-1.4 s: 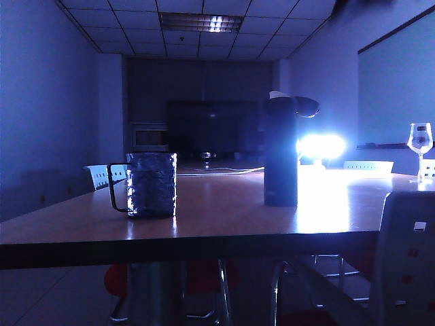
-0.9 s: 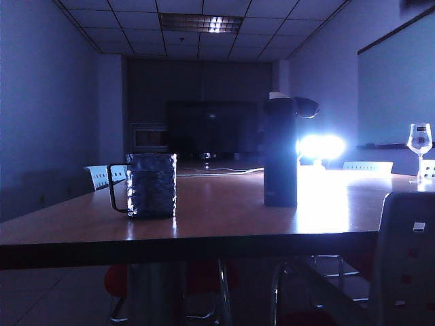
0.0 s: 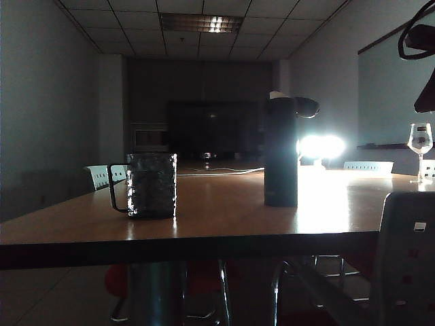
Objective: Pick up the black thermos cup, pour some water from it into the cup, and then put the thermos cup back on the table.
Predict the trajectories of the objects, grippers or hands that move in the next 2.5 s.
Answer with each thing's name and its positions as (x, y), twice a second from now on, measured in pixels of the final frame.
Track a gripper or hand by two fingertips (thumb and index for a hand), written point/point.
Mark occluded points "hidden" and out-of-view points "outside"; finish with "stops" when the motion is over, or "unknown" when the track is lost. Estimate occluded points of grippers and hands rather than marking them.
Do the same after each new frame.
black thermos cup: (283, 149) (283, 149) (306, 119) (352, 66) (399, 36) (419, 12)
human hand on the left: outside (302, 67)/(264, 60) (307, 60)/(275, 61) (324, 43)/(305, 57) (365, 14)/(356, 26) (383, 2)/(373, 8)
human hand on the right: outside outside outside (344, 60)/(336, 78) (382, 24)/(375, 43) (399, 3)/(391, 14)
robot's right gripper: (413, 105)/(416, 105) (413, 104)/(415, 105) (413, 104)/(415, 104) (413, 104)/(415, 105) outside outside

